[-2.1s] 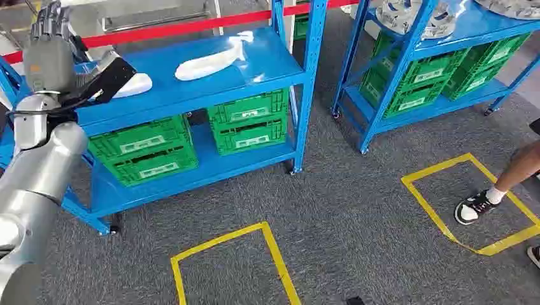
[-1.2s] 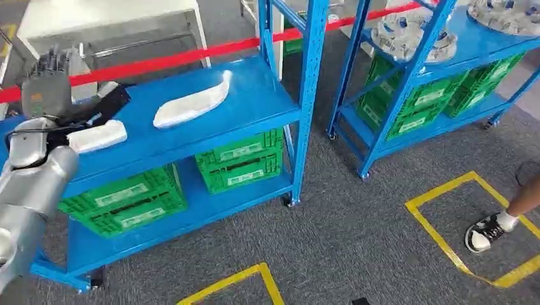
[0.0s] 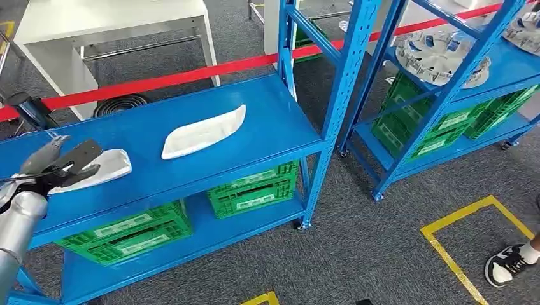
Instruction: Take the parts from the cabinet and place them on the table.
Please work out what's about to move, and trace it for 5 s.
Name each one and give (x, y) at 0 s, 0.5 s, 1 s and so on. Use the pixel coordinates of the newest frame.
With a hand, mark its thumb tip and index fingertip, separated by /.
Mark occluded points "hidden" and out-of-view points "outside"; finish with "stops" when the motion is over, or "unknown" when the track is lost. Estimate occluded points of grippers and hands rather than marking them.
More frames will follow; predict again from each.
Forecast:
white curved plastic part: (79, 173) (74, 170) (76, 170) (78, 170) (89, 165) (101, 160) (90, 147) (84, 146) (108, 169) (122, 180) (126, 183)
grey five-fingered robot hand: (98, 168)/(69, 136) (101, 195)/(88, 157) (102, 197)/(89, 158) (110, 185)/(109, 173) (112, 167)/(103, 157) (115, 150)/(98, 141) (89, 146)/(64, 139) (67, 161)/(37, 152) (76, 191)/(48, 175) (85, 204)/(56, 185) (90, 204)/(60, 185)

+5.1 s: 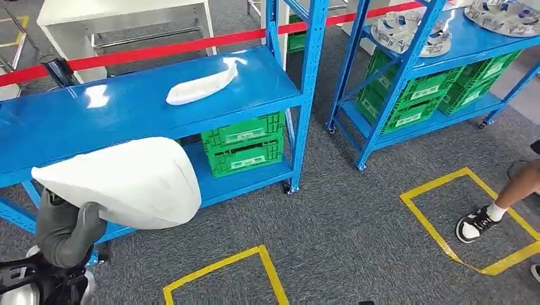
white curved plastic part: (127, 183) (128, 186) (128, 190) (130, 193) (130, 194) (128, 192) (125, 191) (128, 190) (128, 188) (123, 184) (119, 182)
grey five-fingered robot hand: (91, 204)/(61, 185) (92, 208)/(63, 189) (93, 211)/(65, 191) (93, 215)/(66, 195) (93, 214)/(66, 195) (91, 213)/(63, 194) (89, 213)/(61, 194) (93, 211)/(64, 192) (95, 208)/(66, 189) (90, 203)/(61, 186) (86, 201)/(57, 184)
human hand with controller: outside outside (516, 59)/(510, 67) (503, 43)/(497, 51) (496, 38)/(490, 45) (481, 32)/(475, 40) (465, 23)/(460, 31) (450, 10)/(445, 17) (445, 6)/(440, 13) outside outside

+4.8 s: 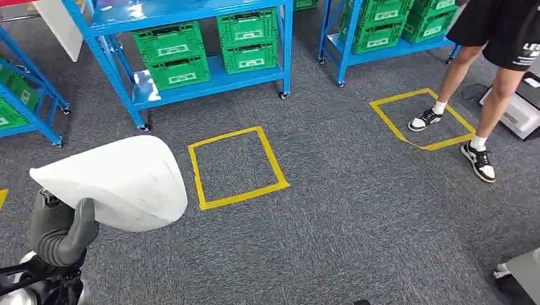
white curved plastic part: (120, 182) (118, 182) (117, 183) (116, 190) (111, 200) (107, 196) (98, 192) (84, 192) (69, 192) (38, 190) (15, 179)
grey five-fingered robot hand: (86, 201)/(57, 184) (86, 202)/(56, 185) (86, 203)/(55, 186) (87, 212)/(55, 196) (83, 223)/(50, 208) (79, 219)/(46, 204) (71, 215)/(37, 201) (59, 216)/(24, 203) (46, 217)/(10, 205) (2, 229)/(0, 212) outside

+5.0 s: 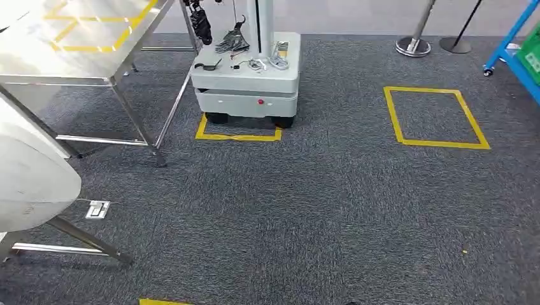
white curved plastic part: (15, 179) (24, 194) (32, 194) (38, 185) (38, 182) (43, 178) (46, 174) (46, 167) (46, 170) hidden hidden
grey five-fingered robot hand: outside outside outside (3, 239)/(0, 211) (2, 236)/(0, 206) (2, 215)/(0, 192) (3, 198)/(0, 180) (1, 194)/(0, 175) (1, 201)/(0, 180) outside outside

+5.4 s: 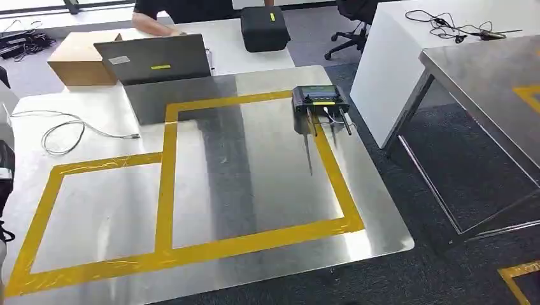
white curved plastic part: hidden (103, 147) (165, 173) (161, 170) (157, 167) (162, 144) (166, 124) (169, 109) (171, 95) (180, 77) (183, 64)
grey five-fingered robot hand: outside (144, 149)/(139, 133) (186, 182)/(181, 143) (154, 196)/(113, 148) (122, 211)/(44, 152) (109, 210)/(20, 152) (103, 214)/(10, 160) (104, 227)/(21, 179) (105, 239)/(32, 198) (112, 261)/(69, 249) outside
laptop user's hand: (186, 34)/(183, 39) (192, 39)/(187, 43) (192, 41)/(187, 46) (190, 42)/(185, 47) (187, 43)/(183, 48) (184, 28)/(179, 33) (181, 19)/(177, 24) outside outside outside outside

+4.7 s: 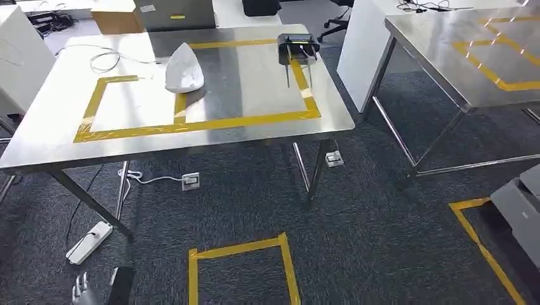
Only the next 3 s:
white curved plastic part: (184, 70) (182, 61) (191, 47) (200, 33) (206, 21) (208, 14) (212, 13)

